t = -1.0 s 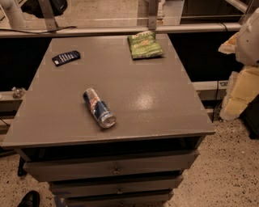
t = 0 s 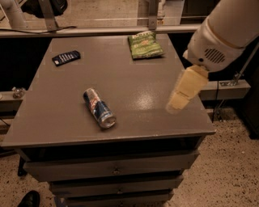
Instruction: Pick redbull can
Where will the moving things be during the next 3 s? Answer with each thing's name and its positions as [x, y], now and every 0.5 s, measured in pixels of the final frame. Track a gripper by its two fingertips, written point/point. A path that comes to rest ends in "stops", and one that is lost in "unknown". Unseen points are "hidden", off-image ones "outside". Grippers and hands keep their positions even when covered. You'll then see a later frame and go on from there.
Red Bull can: [100, 108] [100, 108] [100, 108] [100, 108] [100, 108] [102, 105] [110, 94]
robot gripper: [171, 110]/[185, 56] [134, 115]/[159, 67] [98, 120]/[132, 77] [75, 124]/[114, 88] [77, 128]/[113, 100] [91, 117]/[109, 102] [103, 103]/[115, 91]

